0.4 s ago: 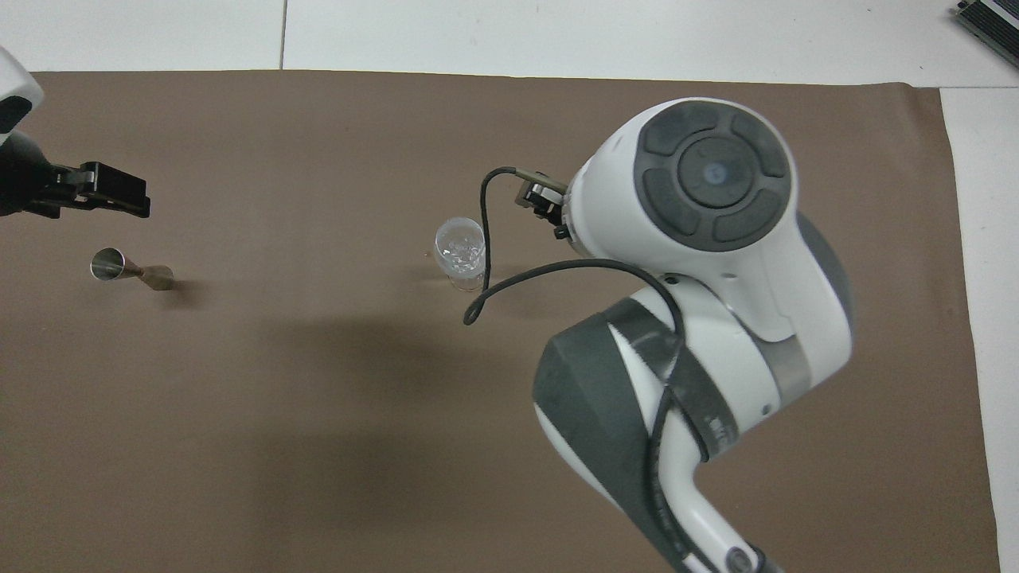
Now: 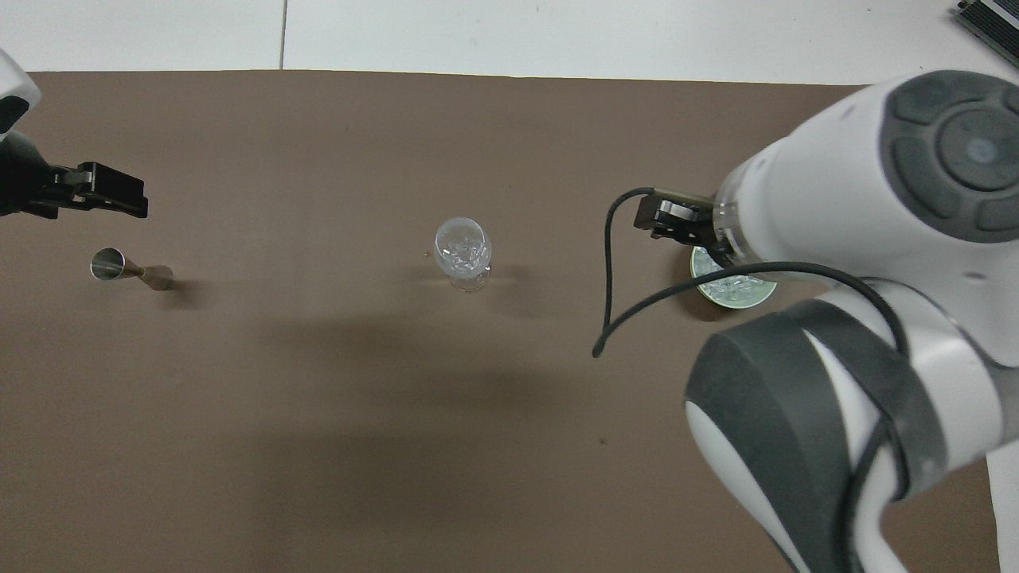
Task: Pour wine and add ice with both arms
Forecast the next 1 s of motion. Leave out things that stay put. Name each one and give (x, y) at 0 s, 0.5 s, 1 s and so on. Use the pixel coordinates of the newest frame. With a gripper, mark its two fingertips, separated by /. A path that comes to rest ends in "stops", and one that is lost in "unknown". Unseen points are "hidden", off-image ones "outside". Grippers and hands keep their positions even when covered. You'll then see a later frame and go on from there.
robot's right gripper: (741, 255)/(659, 229) (882, 284)/(792, 268) (925, 262)/(835, 249)

